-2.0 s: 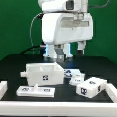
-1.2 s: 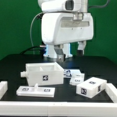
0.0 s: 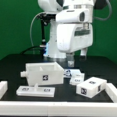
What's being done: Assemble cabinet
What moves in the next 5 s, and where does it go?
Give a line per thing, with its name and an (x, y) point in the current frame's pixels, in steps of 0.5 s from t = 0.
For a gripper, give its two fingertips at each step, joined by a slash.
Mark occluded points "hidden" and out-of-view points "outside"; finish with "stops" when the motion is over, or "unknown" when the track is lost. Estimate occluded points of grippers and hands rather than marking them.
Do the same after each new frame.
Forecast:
white rectangular cabinet top block: (92, 87) (92, 87) (92, 87) (92, 87) (92, 87) (92, 87) (92, 87) (92, 87) (88, 87) (91, 83) (98, 77)
gripper: (72, 66)/(82, 61) (77, 66)/(95, 64) (76, 68)/(95, 65) (82, 69)/(105, 68) (80, 74)/(105, 74) (76, 77)/(101, 77) (78, 80)/(102, 81) (75, 88)/(98, 90) (78, 89)/(94, 90) (84, 83)/(101, 84) (88, 80)/(104, 81)

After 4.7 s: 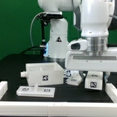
white rectangular cabinet top block: (94, 80) (101, 74) (104, 74) (104, 77) (103, 78) (103, 79) stops
gripper: (86, 82)/(102, 83) (94, 74)/(110, 75) (96, 74)/(112, 74) (97, 80)/(112, 79) (98, 81)/(112, 80) (93, 78)/(113, 77) (91, 76)/(112, 75) (86, 73)/(106, 71) (82, 72)/(102, 70) (71, 67)/(92, 65) (57, 63)/(77, 61)

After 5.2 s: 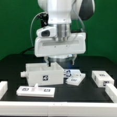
white open cabinet body: (44, 74) (44, 74) (44, 74) (36, 72) (37, 71) (49, 66) (62, 65) (70, 68) (73, 75) (79, 80) (85, 84)
gripper: (51, 66)/(70, 64) (49, 71)/(66, 70) (55, 71)/(60, 70) (51, 69)/(53, 69) (52, 68)/(54, 68) (60, 64)/(62, 64) (67, 65)/(68, 65) (69, 67)/(70, 68) (72, 77)/(73, 78) (83, 86)/(84, 88) (87, 90)/(88, 92)

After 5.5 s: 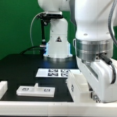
white open cabinet body: (91, 89) (91, 89) (95, 90) (96, 92) stops
gripper: (93, 96)/(94, 98) (93, 96)/(94, 97) (94, 96)/(94, 98) (93, 96)/(94, 98) (91, 91)/(97, 104) (86, 80)/(100, 93) (87, 74)/(102, 86) (90, 69)/(100, 80) (86, 70)/(98, 78) (81, 69)/(100, 75) (79, 71)/(103, 73)

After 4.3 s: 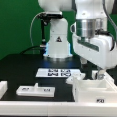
white cabinet door with handle: (76, 79) (76, 79) (76, 79) (76, 79) (76, 79) (76, 79) (76, 79) (76, 79) (75, 79) (75, 80) (73, 80)
gripper: (85, 70)/(99, 78) (80, 71)/(103, 73) (76, 72)/(101, 71) (75, 72)/(95, 68) (74, 69)/(85, 66) (74, 70)/(85, 66) (73, 72)/(83, 68) (74, 75)/(80, 70) (71, 80)/(78, 75) (73, 79)/(76, 76) (74, 76)/(75, 76)

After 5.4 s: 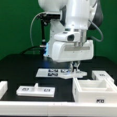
white cabinet door with handle: (73, 74) (75, 73) (77, 71) (79, 70) (82, 69) (88, 69) (95, 69) (95, 69) (94, 69) (92, 69) (92, 70)
gripper: (72, 71)/(73, 71) (73, 69)/(74, 69) (77, 67)/(78, 68) (77, 66)/(78, 67) (82, 65)/(83, 66) (87, 65)/(87, 66) (95, 65)/(95, 66) (96, 65)/(96, 66) (91, 64)/(92, 64) (92, 66)/(93, 66) (92, 67)/(92, 67)

